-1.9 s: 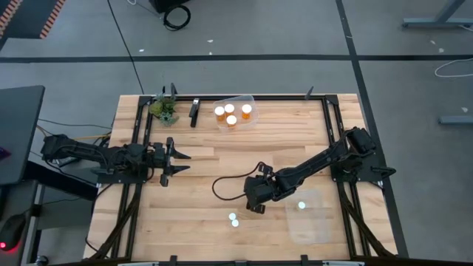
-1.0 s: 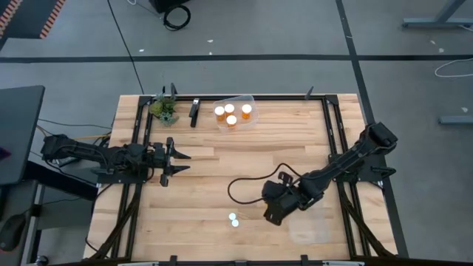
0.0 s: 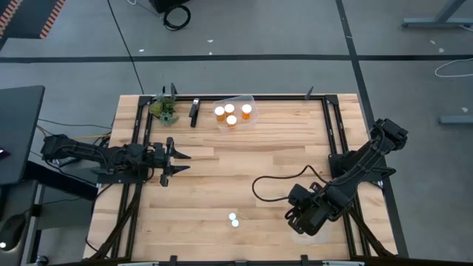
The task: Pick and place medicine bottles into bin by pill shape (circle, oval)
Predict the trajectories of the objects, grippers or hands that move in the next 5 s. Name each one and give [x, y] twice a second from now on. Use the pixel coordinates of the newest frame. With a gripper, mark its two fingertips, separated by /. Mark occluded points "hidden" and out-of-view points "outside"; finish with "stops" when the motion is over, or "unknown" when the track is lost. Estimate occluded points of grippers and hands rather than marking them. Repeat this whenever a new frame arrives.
robot's right gripper: [294, 214]/[298, 208] [299, 227]/[303, 222] [297, 225]/[301, 220] [298, 222]/[302, 216] [298, 222]/[302, 217] [298, 224]/[303, 217] [299, 224]/[306, 216] [296, 219]/[303, 211] [279, 213]/[284, 204] [259, 214]/[263, 204] [246, 221]/[249, 210]

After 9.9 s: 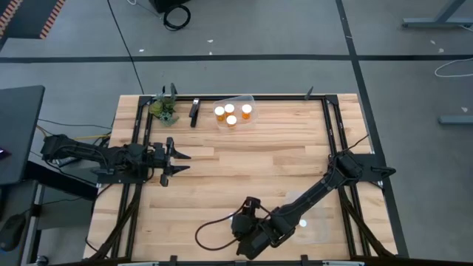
robot's right gripper: [233, 228]/[236, 216] [232, 228]/[234, 216] [233, 227]/[235, 215] [230, 228]/[232, 216] [232, 224]/[235, 213] [237, 223]/[239, 212] [239, 225]/[241, 214] [239, 223]/[241, 217] [249, 221]/[251, 214] [274, 215]/[277, 208] [285, 215]/[289, 209]

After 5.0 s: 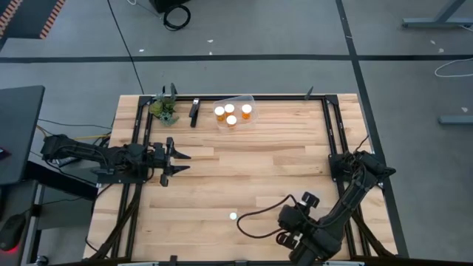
robot's right gripper: [285, 215]/[289, 209] [287, 215]/[291, 209] [301, 212]/[305, 206] [306, 205]/[310, 199] [308, 206]/[313, 201] [310, 210]/[314, 205] [308, 213]/[312, 208] [307, 215]/[312, 210] [309, 217]/[315, 210] [305, 214]/[311, 208] [283, 211]/[288, 204]

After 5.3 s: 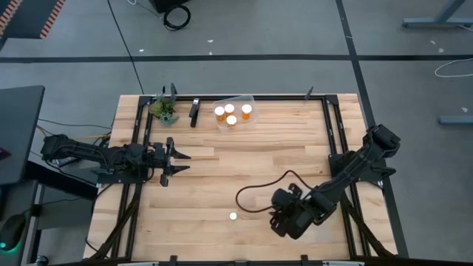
robot's right gripper: [270, 214]/[274, 206] [249, 223]/[252, 214] [232, 223]/[233, 213] [227, 220]/[227, 210] [231, 220]/[232, 211] [232, 219]/[232, 213] [238, 222]/[239, 216] [254, 226]/[256, 219] [268, 223]/[270, 216] [283, 221]/[286, 214] [291, 217]/[295, 211]

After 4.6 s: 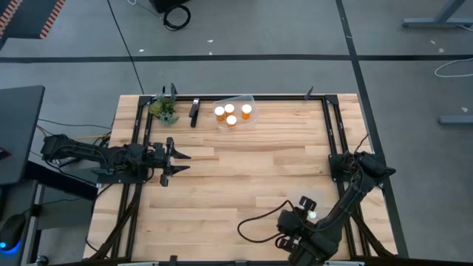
robot's right gripper: [285, 220]/[288, 214] [291, 217]/[295, 211] [295, 214]/[299, 208] [295, 216]/[298, 210] [296, 218]/[300, 212] [296, 220]/[300, 215] [297, 223]/[301, 217] [298, 225]/[302, 219] [299, 227]/[303, 222] [298, 227]/[301, 221] [295, 219]/[298, 214]

